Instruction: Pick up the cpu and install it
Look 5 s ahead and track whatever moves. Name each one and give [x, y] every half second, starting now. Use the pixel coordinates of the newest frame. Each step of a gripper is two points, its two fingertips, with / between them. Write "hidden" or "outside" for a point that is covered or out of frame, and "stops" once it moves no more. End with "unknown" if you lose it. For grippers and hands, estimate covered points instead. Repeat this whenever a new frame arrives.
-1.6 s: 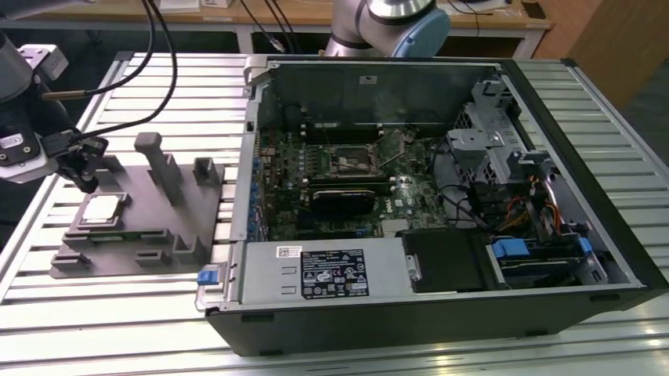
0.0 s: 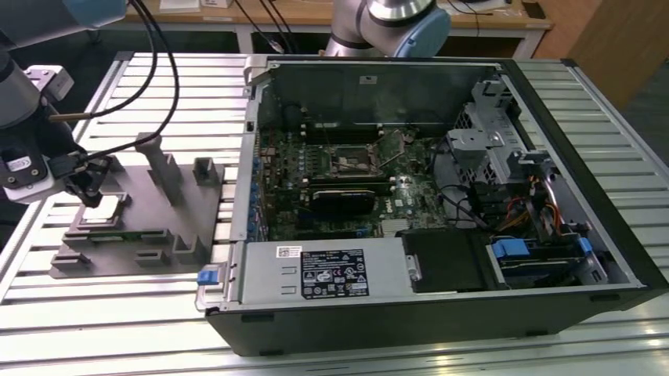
gripper: [101, 209]/[101, 209] [102, 209]/[101, 209] [104, 211]/[103, 211] [104, 212]/[103, 212] [105, 213]/[104, 213] [105, 213]/[104, 213] [108, 213]/[101, 213] [114, 213]/[95, 213] [119, 212]/[89, 212] stops

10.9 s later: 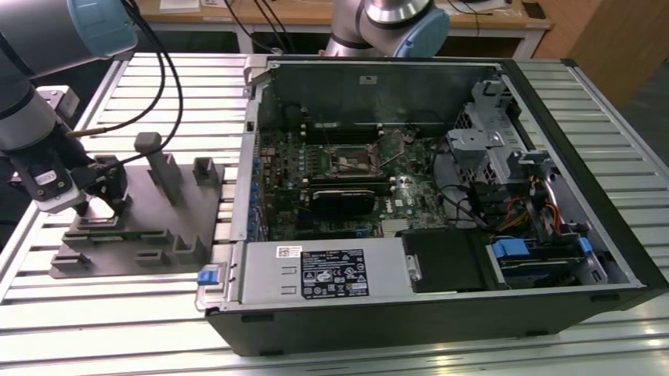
silver square CPU: [101, 209] [99, 207] [96, 203] [92, 200] [89, 197] [86, 194] [83, 190] [80, 187] [77, 183] [74, 180] [70, 176]
gripper: [123, 215]/[94, 217] [122, 214]/[93, 217] [118, 210]/[89, 212] [116, 207]/[86, 209] [114, 204]/[83, 206] [112, 201]/[81, 204] [109, 198]/[78, 200] [107, 195]/[75, 197] [104, 192]/[72, 194] [101, 188]/[69, 191] [98, 185]/[65, 187]

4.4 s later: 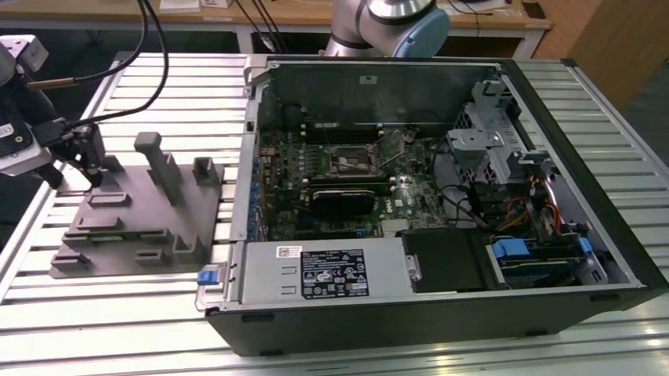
silver square CPU: [74, 181] [71, 176] [68, 173] [64, 169] [61, 165] [57, 162] [53, 157] [49, 152] [44, 147] [40, 142] [34, 137]
gripper: [102, 189]/[69, 191] [99, 185]/[66, 188] [96, 181]/[62, 184] [93, 178]/[59, 180] [90, 174]/[55, 176] [87, 170]/[52, 172] [84, 166]/[48, 169] [80, 162]/[44, 164] [76, 157]/[40, 160] [72, 152]/[35, 155] [68, 147]/[30, 150]

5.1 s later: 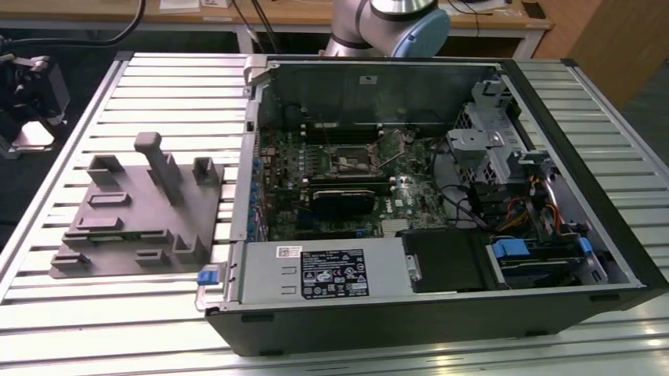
silver square CPU: [33, 136] [28, 129] [22, 123] [17, 116] [11, 109] [6, 102] [2, 95] [1, 93] [1, 91] [3, 91] [8, 91]
gripper: [67, 146]/[29, 148] [63, 140]/[24, 143] [58, 134]/[18, 137] [53, 128]/[12, 130] [48, 122]/[7, 124] [42, 115]/[0, 117] [37, 108]/outside [35, 105]/outside [35, 105]/outside [39, 105]/outside [46, 105]/[3, 107]

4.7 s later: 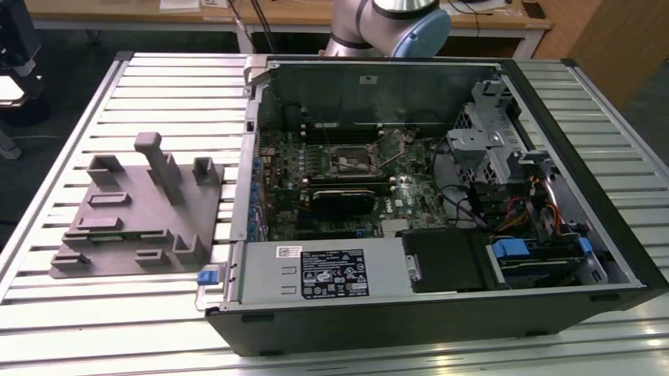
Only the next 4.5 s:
silver square CPU: [4, 91] [11, 91] [18, 91] [25, 91] [32, 91] [38, 91] [45, 91] [53, 91] [60, 91] [68, 91]
gripper: [42, 105]/outside [49, 105]/[6, 107] [56, 105]/[13, 107] [63, 105]/[20, 107] [68, 105]/[26, 107] [75, 104]/[32, 107] [82, 104]/[39, 107] [88, 104]/[46, 107] [95, 104]/[53, 106] [103, 104]/[60, 106]

